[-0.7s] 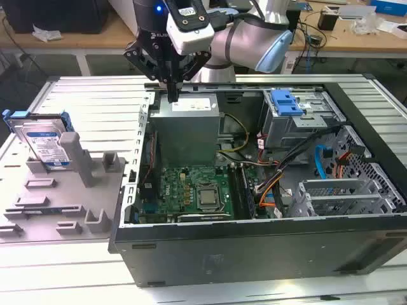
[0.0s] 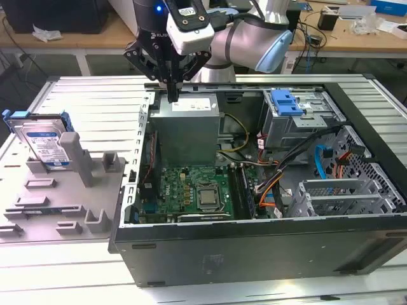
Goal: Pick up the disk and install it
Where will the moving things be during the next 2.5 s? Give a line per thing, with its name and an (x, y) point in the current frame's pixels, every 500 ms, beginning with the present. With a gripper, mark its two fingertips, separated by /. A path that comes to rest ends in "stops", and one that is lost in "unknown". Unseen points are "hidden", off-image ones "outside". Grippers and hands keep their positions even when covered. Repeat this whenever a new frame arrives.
gripper: (173, 100)/(173, 100) (171, 100)/(170, 100) (156, 99)/(155, 99) (141, 97)/(140, 97) (129, 96)/(128, 96) (113, 96)/(112, 96)

